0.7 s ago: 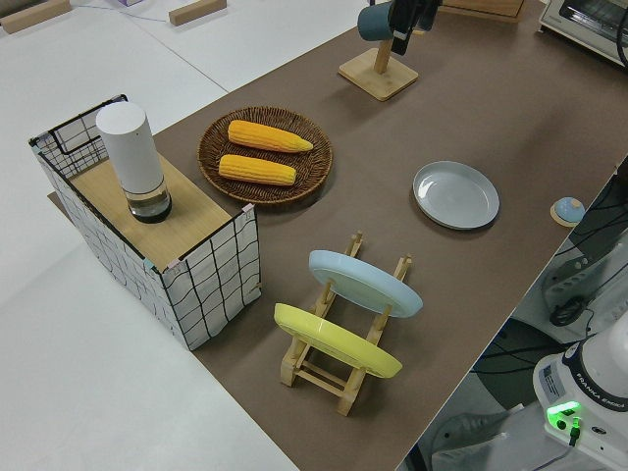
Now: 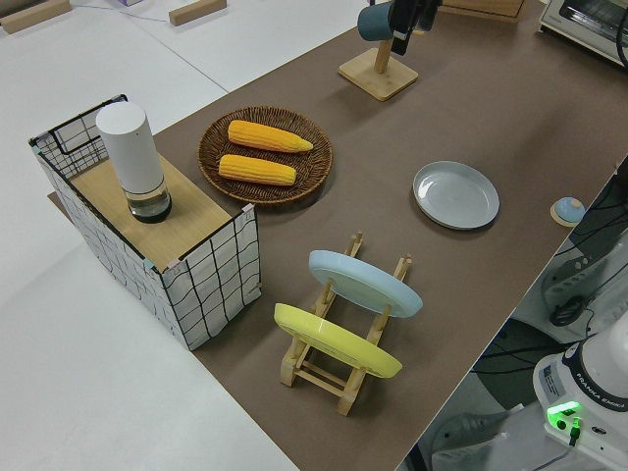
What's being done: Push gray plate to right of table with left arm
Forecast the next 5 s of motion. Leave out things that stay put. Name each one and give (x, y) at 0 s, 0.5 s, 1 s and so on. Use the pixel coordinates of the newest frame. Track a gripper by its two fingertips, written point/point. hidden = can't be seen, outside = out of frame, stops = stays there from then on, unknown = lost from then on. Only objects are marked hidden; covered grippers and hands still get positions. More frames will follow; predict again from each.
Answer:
gray plate: (456, 195) (456, 195) (456, 195) (456, 195) (453, 193) (446, 188) (439, 184) (441, 175) (448, 165) (458, 150) (474, 126)
black robot gripper: (397, 53)/(424, 29) (405, 83)/(431, 59) (412, 118)/(437, 92) (414, 177)/(437, 151) (415, 206)/(434, 183) (416, 207)/(429, 192) (417, 209)/(423, 201) (424, 202)/(428, 196) (434, 192)/(437, 187) (448, 177)/(451, 172) (471, 153)/(474, 148)

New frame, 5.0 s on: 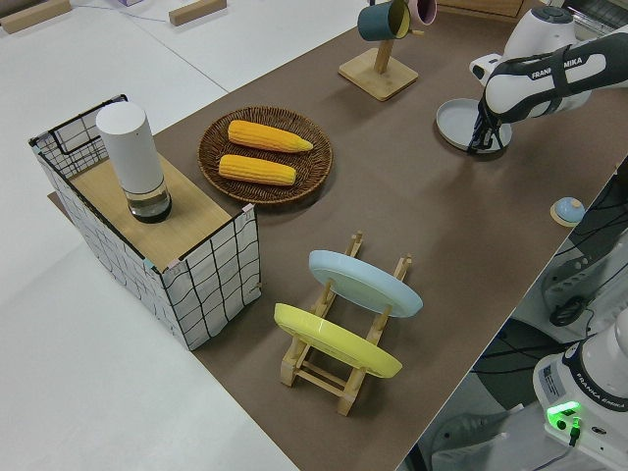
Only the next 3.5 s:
gray plate: (474, 126) (491, 112) (498, 105) (501, 103) stops
black robot gripper: (471, 153)/(474, 148) (492, 138)/(495, 133) (499, 131)/(502, 120) (500, 127)/(503, 107) (493, 121)/(497, 95) (463, 106)/(474, 81) (436, 91)/(453, 67) (409, 76)/(432, 53)

